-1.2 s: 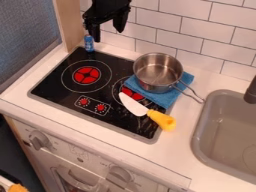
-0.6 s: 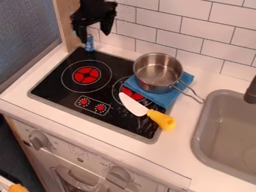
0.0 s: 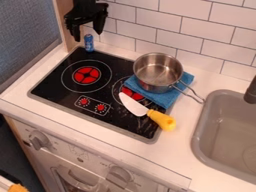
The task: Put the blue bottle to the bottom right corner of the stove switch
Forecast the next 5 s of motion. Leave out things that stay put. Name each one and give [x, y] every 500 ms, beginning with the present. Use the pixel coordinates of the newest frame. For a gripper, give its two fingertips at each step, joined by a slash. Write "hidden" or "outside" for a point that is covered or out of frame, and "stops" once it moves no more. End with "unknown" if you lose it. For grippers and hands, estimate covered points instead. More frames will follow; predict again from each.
small blue can: [89, 43] [88, 44] [87, 44] [90, 38] [95, 29] [109, 39] [114, 65] [114, 87] [111, 97] [109, 106] [108, 111]
black robot gripper: [78, 41]/[99, 34] [78, 45]/[95, 39] [80, 46]/[92, 42] [83, 41]/[95, 36] [88, 32]/[100, 27] [101, 42]/[115, 36] [105, 70]/[120, 62] [104, 92]/[120, 84] [100, 103]/[120, 94] [96, 112]/[121, 102] [95, 112]/[124, 100]

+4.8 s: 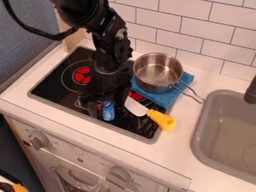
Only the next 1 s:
black robot gripper: [94, 117]/[122, 106] [97, 103]/[126, 90] [99, 88]/[130, 75]

